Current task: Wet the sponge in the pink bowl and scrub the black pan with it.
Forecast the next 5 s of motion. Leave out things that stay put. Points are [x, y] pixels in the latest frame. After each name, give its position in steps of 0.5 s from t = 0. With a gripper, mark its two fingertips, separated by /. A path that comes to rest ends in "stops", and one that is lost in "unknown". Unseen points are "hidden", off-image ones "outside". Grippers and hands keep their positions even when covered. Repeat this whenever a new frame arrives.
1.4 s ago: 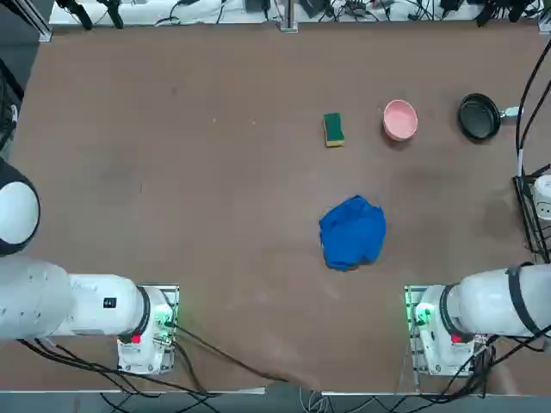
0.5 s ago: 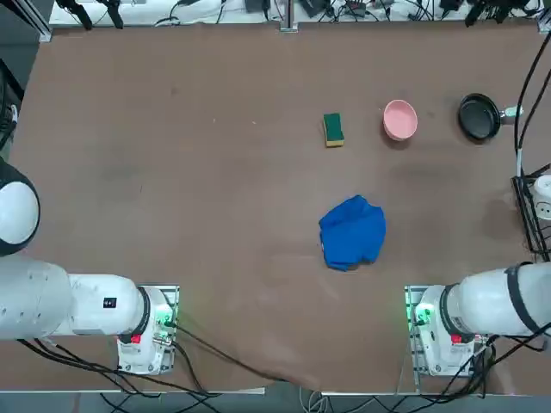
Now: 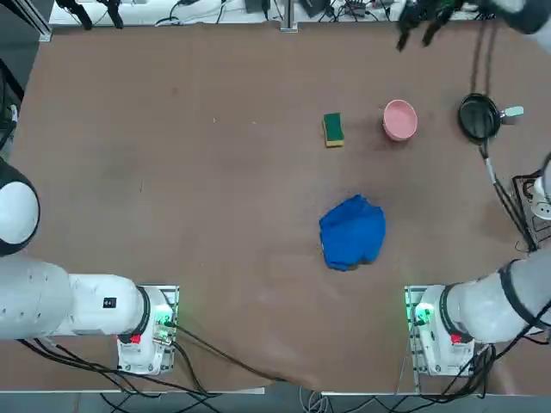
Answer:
green and yellow sponge: [333, 130] [333, 130] [333, 130] [333, 130] [333, 130] [333, 130] [333, 130] [334, 130] [338, 126] [353, 110] [377, 110]
right gripper: [399, 50]/[425, 46] [373, 74]/[397, 70] [346, 97]/[368, 95] [325, 118]/[345, 116] [324, 126]/[344, 124] [324, 131]/[344, 129] [324, 133]/[344, 131] [325, 135]/[344, 133] [330, 131]/[346, 129] [346, 114]/[361, 113] [370, 115]/[385, 112]

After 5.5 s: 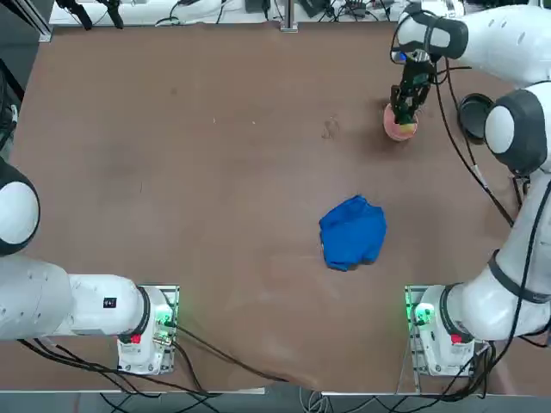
green and yellow sponge: [404, 115] [404, 120] [402, 123] [400, 123] [399, 123] [399, 123] [399, 123] [399, 123] [402, 118] [409, 110] [414, 109]
right gripper: [397, 121]/[412, 118] [396, 127]/[412, 124] [395, 130]/[410, 127] [393, 130]/[408, 127] [392, 129]/[407, 126] [392, 129]/[406, 126] [392, 129]/[406, 126] [392, 129]/[407, 125] [395, 124]/[410, 120] [401, 116]/[416, 111] [405, 115]/[421, 111]

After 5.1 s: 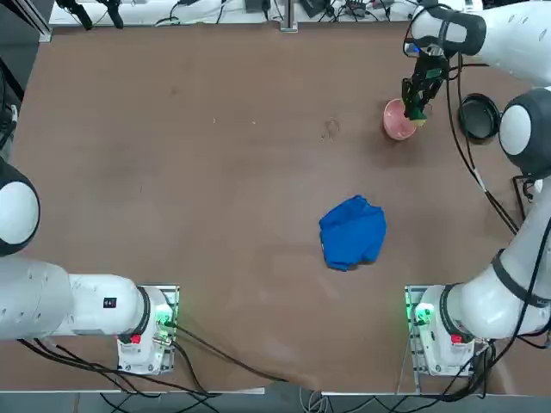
green and yellow sponge: [415, 110] [420, 108] [429, 106] [457, 102] [481, 109] [489, 117] [485, 117] [480, 117] [480, 122] [485, 122] [485, 119]
right gripper: [406, 116]/[422, 111] [412, 114]/[427, 109] [421, 112]/[435, 108] [449, 107]/[463, 103] [474, 113]/[486, 107] [482, 121]/[494, 114] [478, 120]/[489, 113] [474, 121]/[486, 114] [475, 126]/[486, 119] [479, 126]/[490, 119] [479, 123]/[490, 116]

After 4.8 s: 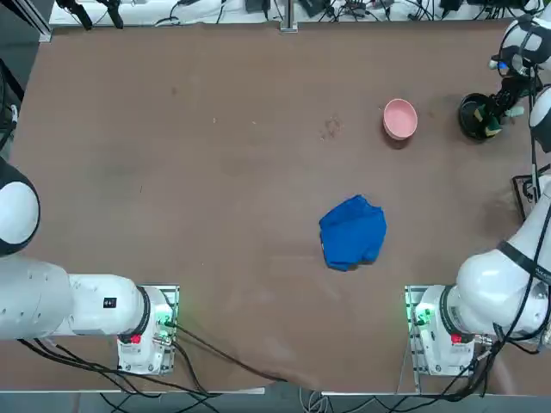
green and yellow sponge: [487, 120] [482, 117] [479, 119] [478, 122] [483, 120] [484, 117] [477, 118] [480, 123] [486, 123] [486, 116] [472, 114]
right gripper: [481, 124]/[492, 117] [476, 121]/[487, 114] [473, 123]/[484, 116] [472, 126]/[483, 119] [477, 123]/[488, 116] [478, 121]/[489, 114] [470, 122]/[482, 115] [474, 126]/[485, 119] [480, 127]/[492, 120] [479, 120]/[490, 114] [465, 118]/[477, 111]

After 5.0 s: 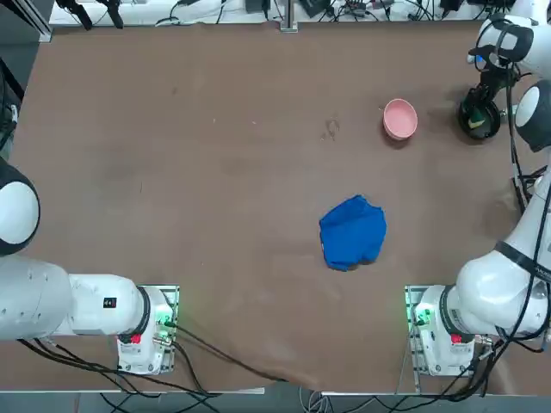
green and yellow sponge: [472, 114] [479, 111] [486, 109] [471, 75] [425, 69] [379, 81] [343, 104] [330, 118] [329, 126] stops
right gripper: [465, 118]/[477, 111] [472, 116]/[484, 109] [480, 114]/[491, 107] [464, 81]/[477, 73] [418, 75]/[432, 69] [372, 87]/[387, 84] [336, 109]/[351, 107] [324, 123]/[338, 121] [322, 131]/[337, 130] [321, 133]/[340, 132] [327, 117]/[349, 116]

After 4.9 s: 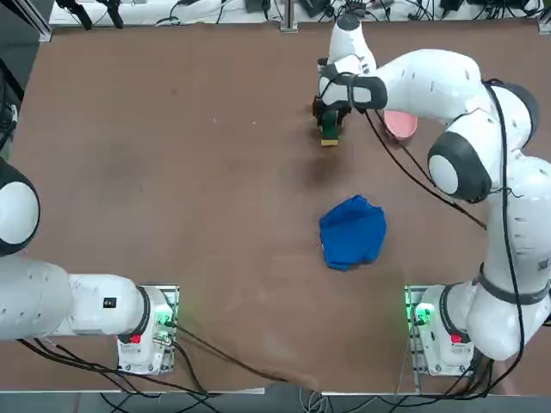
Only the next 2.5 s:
right gripper: [319, 127]/[340, 126] [354, 90]/[377, 88] [389, 54]/[413, 51] [420, 27]/[447, 23] [442, 17]/[471, 13] [455, 21]/[486, 17]

